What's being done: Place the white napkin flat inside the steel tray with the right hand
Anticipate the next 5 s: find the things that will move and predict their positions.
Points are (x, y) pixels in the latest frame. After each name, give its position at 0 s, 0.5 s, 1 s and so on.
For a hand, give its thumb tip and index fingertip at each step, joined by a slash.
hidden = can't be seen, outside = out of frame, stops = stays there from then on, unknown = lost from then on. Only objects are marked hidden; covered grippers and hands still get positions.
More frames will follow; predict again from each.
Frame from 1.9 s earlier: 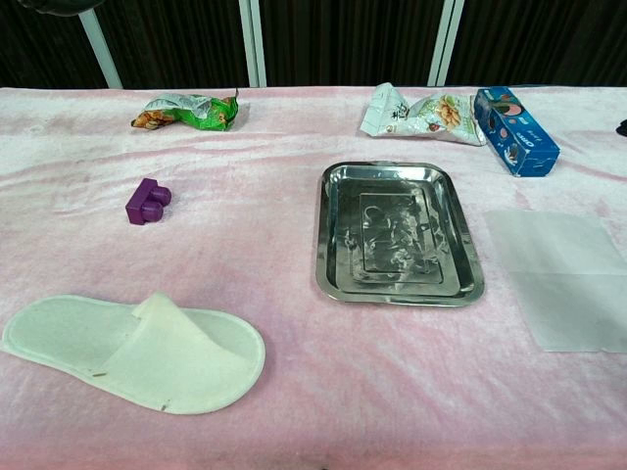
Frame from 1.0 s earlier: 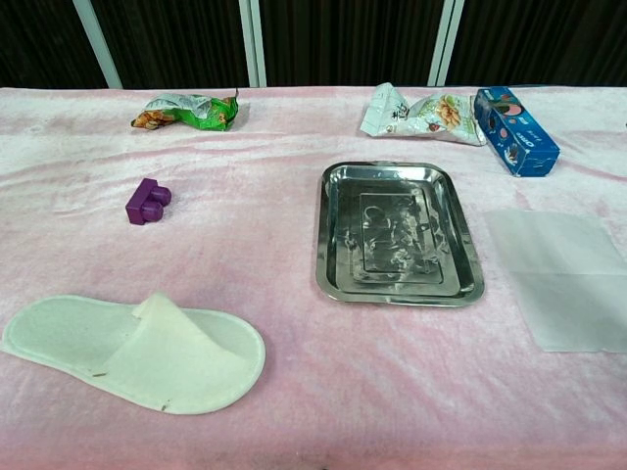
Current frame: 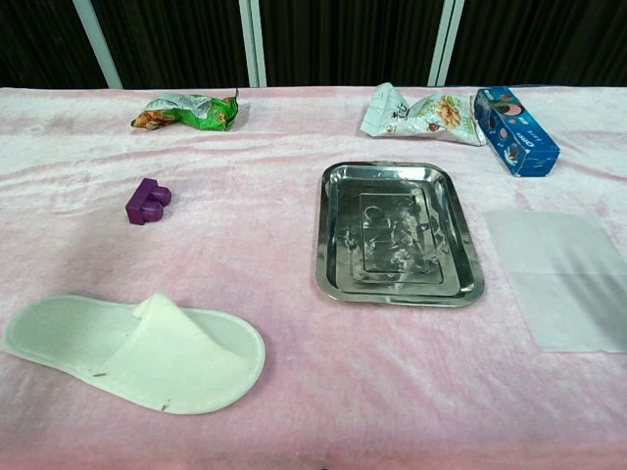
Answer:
white napkin: (575, 279) (575, 279) (575, 279) (575, 279) (575, 277) (574, 276) (569, 274) (555, 266) (506, 241) (454, 225) (415, 229)
right robot hand: outside outside (625, 312)/(616, 259) (625, 328)/(613, 286) (625, 343)/(618, 306) (625, 346)/(625, 325) (625, 343)/(625, 331) (614, 332)/(616, 325) (571, 292)/(573, 285) (520, 265)/(523, 258) (468, 267)/(471, 261)

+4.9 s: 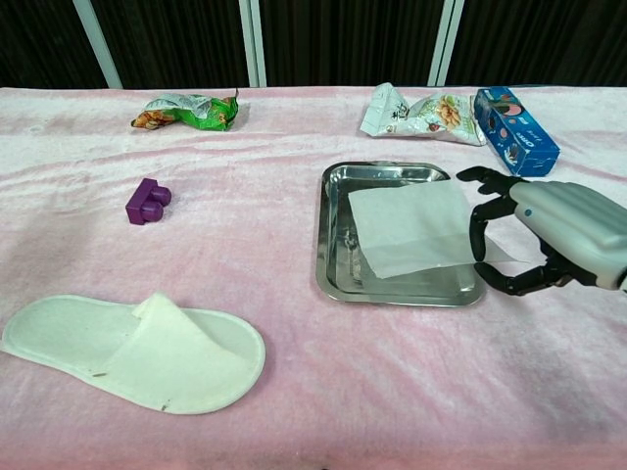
white napkin: (418, 229) (403, 226) (396, 218) (403, 223) (401, 226) stops
right robot hand: (476, 265)/(479, 259) (435, 275)/(438, 269) (430, 268)/(432, 262) (436, 273)/(438, 267) (435, 277)/(437, 272) (435, 278)/(427, 265) (434, 277)/(408, 246) (425, 259)/(397, 211) (407, 224)/(381, 163) (396, 236)/(373, 199) (398, 250)/(377, 223)

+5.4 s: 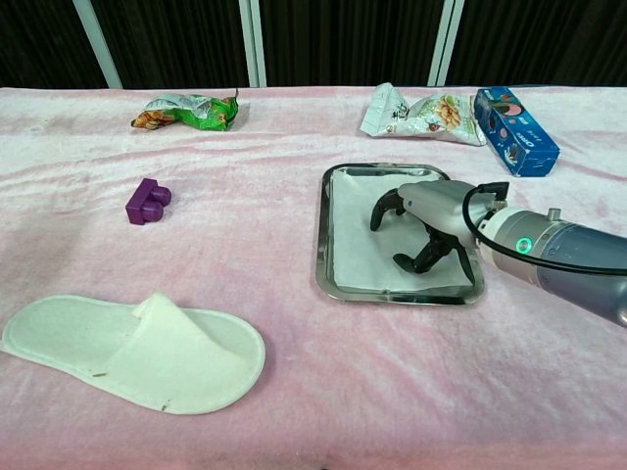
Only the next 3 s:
right robot hand: (395, 258)/(373, 229) (396, 258)/(375, 230) (393, 260)/(372, 232) (394, 255)/(373, 226) (413, 233)/(390, 195) (440, 207)/(412, 158) outside

